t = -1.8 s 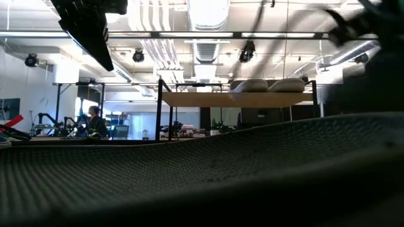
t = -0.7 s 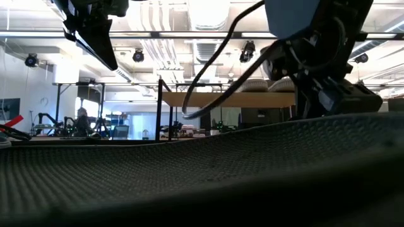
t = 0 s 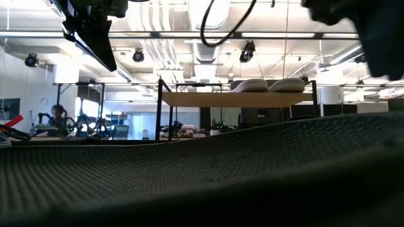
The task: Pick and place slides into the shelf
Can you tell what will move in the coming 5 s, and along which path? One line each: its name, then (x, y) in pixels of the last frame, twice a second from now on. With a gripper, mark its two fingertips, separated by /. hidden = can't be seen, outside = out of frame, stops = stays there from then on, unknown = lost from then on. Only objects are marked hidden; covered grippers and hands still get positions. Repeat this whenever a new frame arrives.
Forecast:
robot's left gripper: (116, 69)/(116, 68) (115, 71)/(115, 70) (114, 71)/(114, 71) (114, 71)/(114, 71) (113, 71)/(113, 71) (112, 72)/(113, 72) (103, 80)/(103, 80) (67, 83)/(66, 82) (11, 82)/(9, 80) outside outside
robot's right gripper: (380, 80)/(395, 82) (374, 127)/(374, 127) (340, 157)/(340, 157) (309, 146)/(309, 146) (318, 139)/(318, 139) (323, 101)/(323, 101) outside outside outside (169, 37)/(208, 78) outside

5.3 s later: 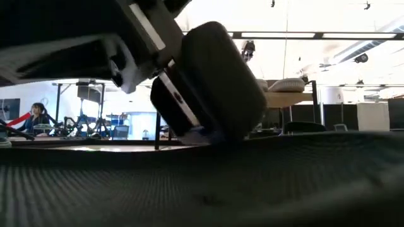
black ribbed slide sandal: (202, 183) (193, 165) (299, 90) (289, 127) (297, 139) (301, 143) stops
robot's left gripper: outside outside outside outside (2, 94)/outside (69, 69)/(65, 59) (158, 99)/(158, 97) (235, 134)/(235, 134) (238, 135)/(239, 135) (205, 102)/(206, 102) (141, 84)/(141, 84)
robot's right gripper: outside (17, 80)/(20, 82) (242, 62)/(242, 62) (251, 106)/(255, 106) (254, 110)/(282, 106) (248, 77)/(273, 76) (298, 31)/(301, 31) (305, 21)/(305, 21) (308, 28)/(309, 28) (376, 31)/(376, 32) (372, 120)/(373, 121)

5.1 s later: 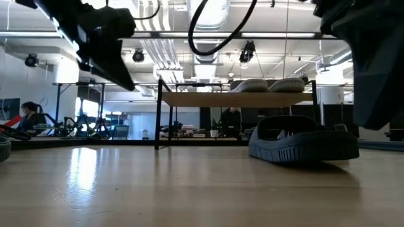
black ribbed slide sandal: (302, 141) (280, 140) (275, 140) stops
dark grey slide sandal: (1, 148) (1, 148) (1, 148) (1, 148) (1, 148) (1, 148) (1, 148) (2, 148) (15, 139) (102, 87) (199, 123)
robot's left gripper: (134, 87)/(134, 86) (128, 84)/(128, 84) (124, 81)/(124, 81) (73, 97)/(73, 97) outside outside outside outside outside (153, 97)/(153, 98) (206, 119)/(206, 119)
robot's right gripper: (365, 127)/(366, 128) (299, 138)/(300, 138) (287, 133)/(287, 133) (269, 66)/(270, 66) (273, 65)/(274, 66) (274, 60)/(286, 71) (300, 79)/(314, 86) (312, 86)/(322, 88) (310, 71)/(323, 76) (289, 12)/(304, 23) (287, 12)/(302, 22)

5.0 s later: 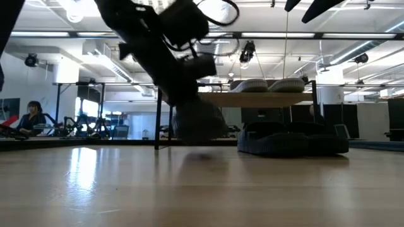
dark grey slide sandal: (199, 123) (208, 131) (217, 139) stops
dark grey slide sandal: hidden hidden hidden hidden hidden hidden (9, 106) (144, 113) (160, 131) (165, 140) (165, 140)
robot's left gripper: (206, 119)/(206, 119) (216, 126)/(222, 132) (203, 108)/(208, 116) (36, 64)/(15, 60) outside outside outside (168, 115)/(168, 115) (174, 132)/(174, 133) (180, 127)/(184, 136) (160, 95)/(164, 91)
robot's right gripper: (287, 12)/(302, 22) (290, 15)/(304, 24) (290, 16)/(304, 25) (288, 16)/(302, 24) (287, 23)/(300, 29) (287, 31)/(301, 36) (288, 34)/(302, 40) (288, 35)/(302, 40) (291, 36)/(305, 41) stops

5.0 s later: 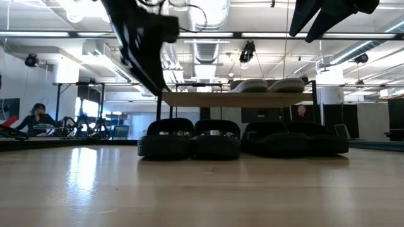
dark grey slide sandal: (165, 140) (165, 140) (167, 140) (175, 139) (175, 139) (175, 139) (175, 139) (175, 139) (175, 139) (175, 139) (180, 138)
robot's left gripper: (160, 95)/(164, 91) (144, 86)/(144, 84) (157, 154)/(157, 154) (175, 152)/(176, 152) (148, 76)/(148, 75) (94, 53)/(93, 52) (61, 63)/(61, 62) (61, 62)/(60, 61) (96, 78)/(96, 77) (158, 128)/(159, 128) (190, 147)/(190, 147)
robot's right gripper: (292, 37)/(305, 42) (292, 40)/(305, 44) (291, 40)/(304, 43) (293, 40)/(306, 44) (325, 43)/(336, 51) (284, 72)/(284, 72) (219, 133)/(219, 133) (206, 138)/(206, 138) (219, 110)/(219, 110) (275, 79)/(275, 79) (280, 79)/(280, 79)

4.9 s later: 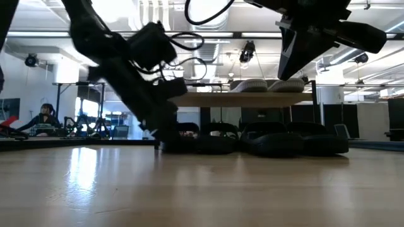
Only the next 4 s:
black ribbed slide sandal: (271, 139) (271, 139) (271, 139) (271, 139) (270, 139) (270, 139) (268, 139) (258, 139) (252, 138)
robot's left gripper: (185, 149)/(185, 150) (170, 137)/(170, 137) (202, 118)/(202, 117) (236, 147)/(237, 148) (232, 124)/(233, 124) (169, 79)/(169, 78) (137, 79)/(138, 79) stops
robot's right gripper: (280, 79)/(280, 79) (283, 78)/(283, 78) (296, 76)/(296, 76) (322, 72)/(322, 72) (342, 71)/(342, 71) (337, 120)/(337, 120) (300, 147)/(300, 147) (277, 143)/(277, 143) (260, 139)/(260, 139)

